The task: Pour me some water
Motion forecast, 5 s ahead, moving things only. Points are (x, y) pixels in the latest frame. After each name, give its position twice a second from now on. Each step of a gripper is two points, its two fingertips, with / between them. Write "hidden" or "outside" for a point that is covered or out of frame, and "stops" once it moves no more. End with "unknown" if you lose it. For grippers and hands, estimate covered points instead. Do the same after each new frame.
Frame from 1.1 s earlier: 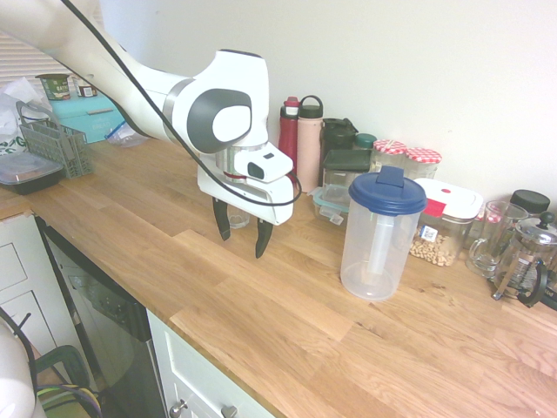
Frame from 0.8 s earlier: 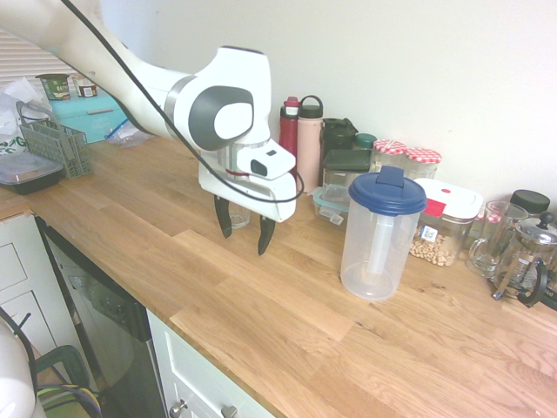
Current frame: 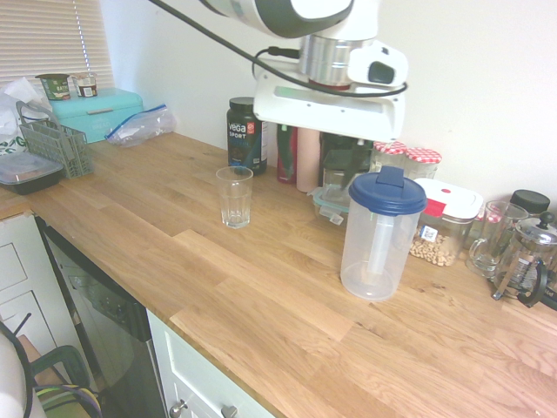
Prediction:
clear plastic pitcher with blue lid: (380, 234) (380, 234) (380, 234) (380, 234) (382, 234) (385, 232) (388, 227) (324, 166) (265, 166) (257, 182) (251, 195)
gripper: (334, 182)/(287, 172) (389, 203)/(338, 191) (408, 232)/(357, 220) (400, 248)/(352, 234) (390, 244)/(361, 236) (381, 237)/(373, 235) (382, 222)/(378, 221) (329, 154)/(325, 154) (282, 145)/(278, 145) (260, 163)/(257, 164) (264, 161)/(262, 162)

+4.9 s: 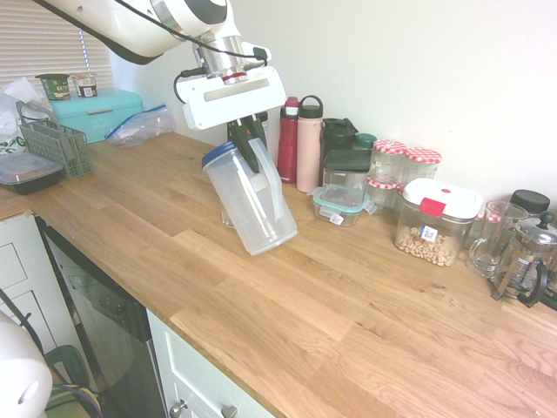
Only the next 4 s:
clear plastic pitcher with blue lid: (250, 195) (261, 194) (270, 187) (296, 168) (350, 182) (367, 218) (377, 238) (373, 239) (372, 239)
gripper: (262, 161)/(260, 163) (275, 158)/(273, 159) (277, 159)/(275, 161) (301, 118)/(298, 119) (368, 161)/(364, 161) (377, 216)/(373, 215) (373, 235)/(369, 234) (368, 236)/(364, 235) (379, 238)/(354, 233)

